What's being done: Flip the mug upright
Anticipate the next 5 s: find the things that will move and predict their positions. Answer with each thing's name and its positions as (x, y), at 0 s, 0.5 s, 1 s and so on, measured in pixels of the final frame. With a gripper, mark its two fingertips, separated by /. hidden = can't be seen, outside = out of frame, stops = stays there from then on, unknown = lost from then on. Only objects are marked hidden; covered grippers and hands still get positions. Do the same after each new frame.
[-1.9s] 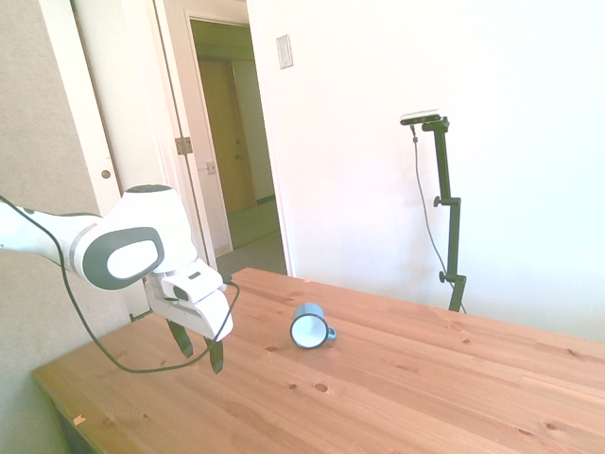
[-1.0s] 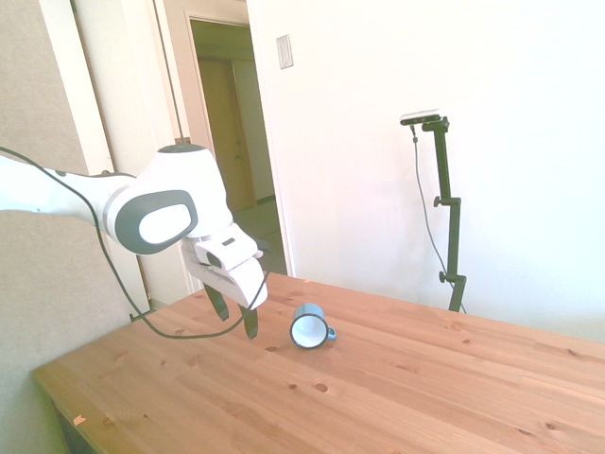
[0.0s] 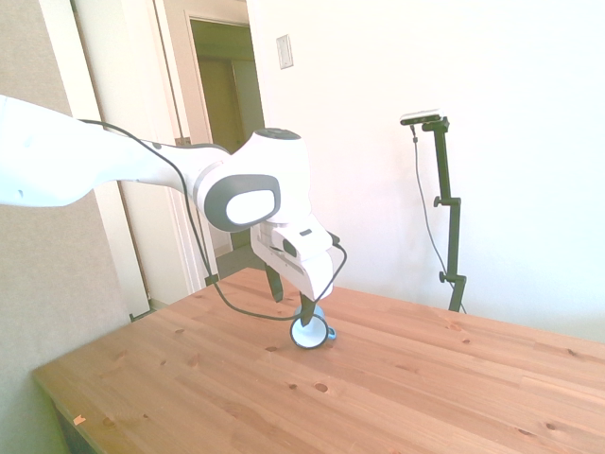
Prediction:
gripper: (307, 323)/(284, 300) (325, 339)/(303, 316) (335, 333)/(315, 308) (335, 333)/(321, 304) (328, 335)/(315, 305) (327, 332)/(317, 301) (323, 331)/(314, 299) (312, 333)/(306, 300) (310, 334)/(306, 298) (310, 331)/(308, 294) (307, 326)/(308, 288)

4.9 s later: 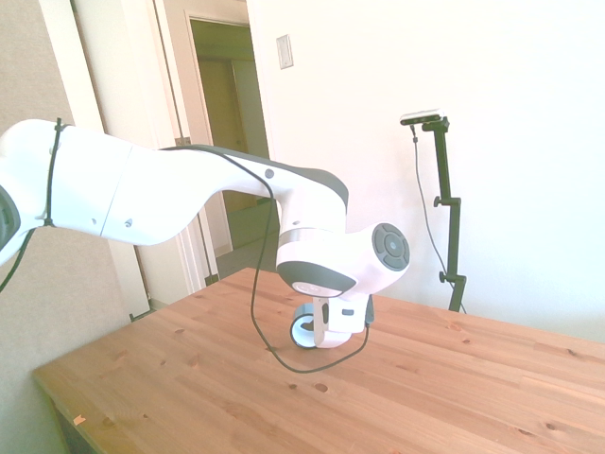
gripper: (308, 327)/(308, 289) (306, 325)/(308, 287) (316, 313)/(321, 277) (318, 311)/(323, 274) (318, 320)/(323, 285) (318, 334)/(323, 299) (317, 329)/(322, 295) (319, 331)/(322, 297) (305, 334)/(307, 300) stops

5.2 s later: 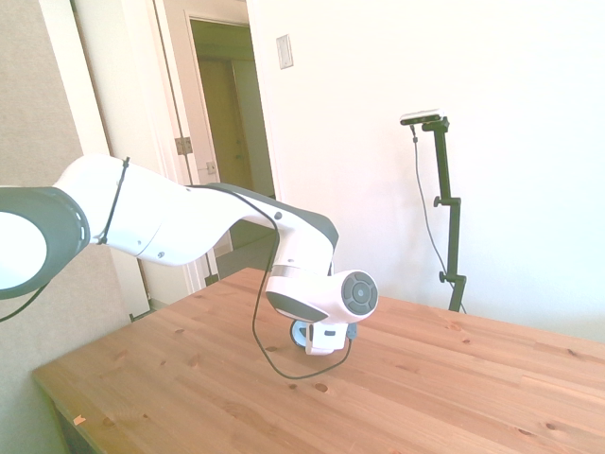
blue enamel mug: (310, 326) (310, 326) (310, 326) (310, 326) (308, 326) (307, 324) (306, 321) (306, 314) (311, 315) (322, 333) (331, 352)
gripper: (306, 329)/(308, 296) (307, 329)/(310, 296) (308, 330)/(310, 297) (308, 324)/(309, 304) (310, 314)/(310, 308) (310, 312)/(310, 311) (309, 310)/(309, 310) (305, 296)/(305, 296) (307, 296)/(307, 296) (315, 315)/(315, 315) (335, 344)/(335, 344)

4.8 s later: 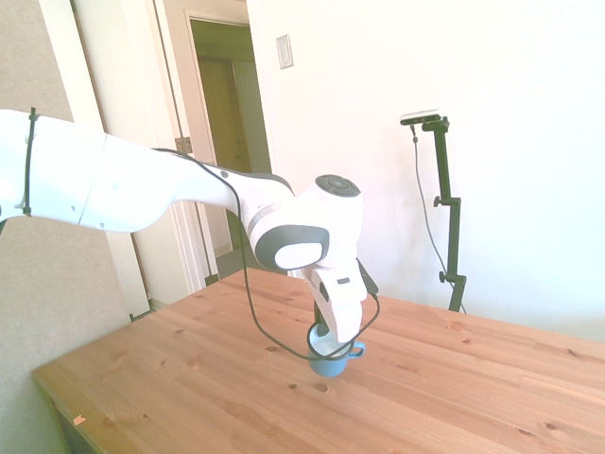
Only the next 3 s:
blue enamel mug: (332, 350) (330, 356) (329, 361) (328, 366) stops
gripper: (326, 335)/(326, 335) (344, 353)/(344, 353) (335, 351)/(335, 351) (320, 355)/(320, 355) (323, 355)/(322, 354) (322, 346)/(316, 339) (312, 327)/(299, 308)

